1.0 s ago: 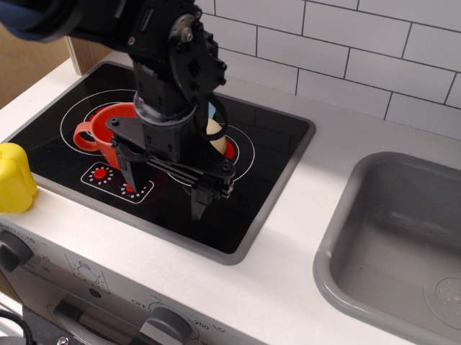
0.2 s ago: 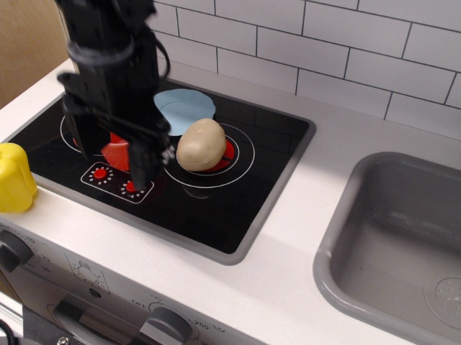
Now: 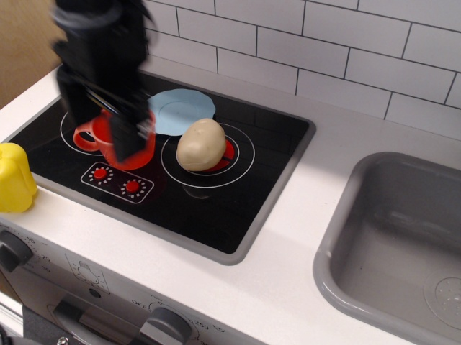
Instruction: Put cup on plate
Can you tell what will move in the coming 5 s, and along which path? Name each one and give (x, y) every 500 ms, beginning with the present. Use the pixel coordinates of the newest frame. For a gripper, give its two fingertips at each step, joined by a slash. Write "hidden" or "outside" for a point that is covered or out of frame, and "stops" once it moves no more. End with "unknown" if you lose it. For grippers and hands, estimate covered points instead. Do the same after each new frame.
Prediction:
red cup: (122, 136) (122, 136) (122, 136) (123, 136) (124, 136) (122, 107) (135, 85) (162, 87) (181, 93) (177, 97) (175, 96)
black gripper: (78, 127)/(122, 159) (72, 115)/(83, 146) (63, 119)/(68, 149) (66, 125)/(70, 152) (78, 146)/(80, 157) (78, 123)/(83, 131) (91, 109)/(99, 115) (120, 113)/(129, 117) (138, 119)/(146, 124) (129, 117)/(142, 125) (107, 91)/(140, 114)

